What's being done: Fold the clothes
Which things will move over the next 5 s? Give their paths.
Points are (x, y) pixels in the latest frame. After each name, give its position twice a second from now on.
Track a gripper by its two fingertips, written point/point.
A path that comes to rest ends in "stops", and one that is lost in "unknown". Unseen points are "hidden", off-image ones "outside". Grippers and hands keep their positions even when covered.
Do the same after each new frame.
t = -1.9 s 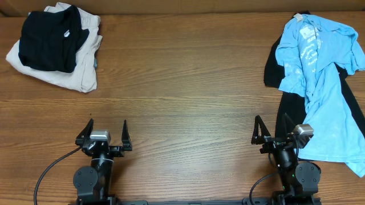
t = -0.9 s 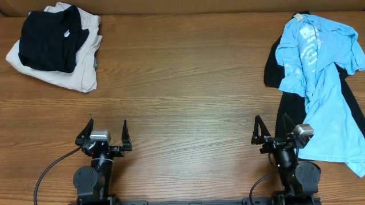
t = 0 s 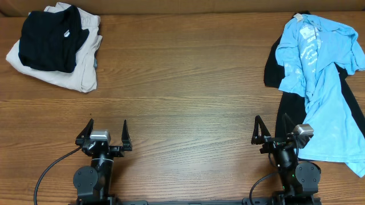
robot's left gripper: (94, 120)/(125, 120) (94, 120)/(125, 120) (94, 120)/(125, 120) (94, 120)/(125, 120) (94, 120)/(125, 120) (94, 120)/(125, 120) (95, 117)/(127, 119) (82, 106)/(119, 109) (84, 86)/(118, 88) (102, 86)/(130, 86) (103, 86)/(130, 86)
robot's right gripper: (257, 116)/(283, 115) (257, 116)/(283, 115) (257, 116)/(283, 115) (257, 116)/(283, 115) (257, 116)/(283, 115) (258, 116)/(285, 114) (260, 114)/(287, 111) (278, 95)/(313, 90) (268, 44)/(302, 45) (277, 60)/(295, 66) (285, 74)/(295, 79)

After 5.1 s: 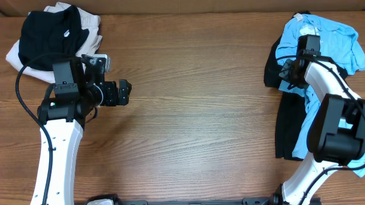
light blue printed T-shirt: (326, 90) (326, 90) (326, 89) (317, 87) (289, 85) (268, 88) (258, 92) (248, 101) (230, 117) (225, 120) (219, 123)
black T-shirt: (314, 98) (314, 98) (314, 98) (314, 98) (307, 98) (293, 98) (283, 99) (280, 98) (274, 97) stops
robot's left gripper: (103, 86)/(130, 86) (103, 86)/(130, 86) (103, 84)/(130, 84) (102, 80)/(129, 81) (89, 80)/(119, 80) (78, 82)/(109, 80) (78, 81)/(109, 79) (77, 79)/(109, 78) (75, 77)/(107, 76) (95, 70)/(124, 73) (172, 65)/(193, 79)
robot's right gripper: (286, 75)/(296, 80) (292, 79)/(292, 80) (300, 59)/(300, 59) (251, 43)/(251, 43) (193, 60)/(193, 60) (159, 85)/(159, 85) (154, 92)/(154, 92) (141, 105)/(141, 105) (113, 166)/(116, 162) (155, 104)/(176, 95) (258, 55)/(281, 62)

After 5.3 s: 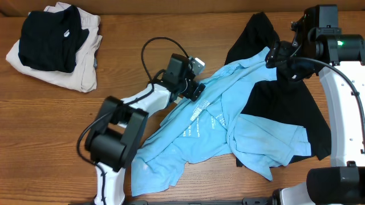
light blue printed T-shirt: (216, 125) (216, 125) (203, 123) (194, 124) (192, 126) (190, 123) stops
black T-shirt: (274, 98) (274, 98) (273, 98) (273, 98) (273, 98) (296, 97) (320, 101) (329, 106) stops
robot's left gripper: (182, 72)/(201, 86) (190, 78)/(190, 78) (142, 59)/(142, 59) (105, 66)/(105, 66) (99, 68)/(104, 69) (96, 70)/(108, 70) (92, 70)/(106, 71) (82, 56)/(102, 54) (84, 68)/(103, 64) (100, 63)/(117, 59) (102, 64)/(119, 61)
robot's right gripper: (266, 59)/(287, 66) (268, 60)/(285, 65) (265, 60)/(280, 65) (253, 75)/(267, 79) (250, 85)/(262, 88) (287, 78)/(297, 85) (345, 76)/(355, 94) (330, 37)/(349, 58) (277, 75)/(303, 89) (253, 131)/(267, 142) (259, 143)/(269, 153)

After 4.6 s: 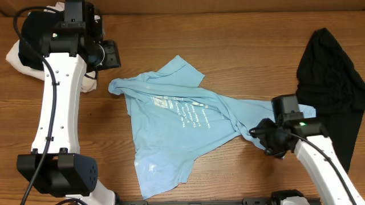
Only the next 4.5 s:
light blue printed T-shirt: (191, 120) (191, 120) (191, 120) (191, 120) (202, 116) (206, 111) (212, 108) (212, 108) (212, 108) (204, 106)
robot's left gripper: (101, 64)/(118, 60) (102, 64)/(119, 61) (100, 64)/(119, 60) (98, 62)/(117, 58) (97, 54)/(115, 51) (96, 51)/(115, 48) (100, 60)/(118, 58) (130, 100)/(143, 100) (142, 112)/(155, 113) (115, 112)/(133, 109)
robot's right gripper: (255, 135)/(267, 147) (260, 143)/(269, 151) (264, 147)/(264, 147) (267, 130)/(267, 130) (274, 53)/(274, 53) (297, 49)/(297, 49) (286, 33)/(306, 48) (264, 57)/(288, 70) (258, 62)/(283, 73) (257, 68)/(282, 80)

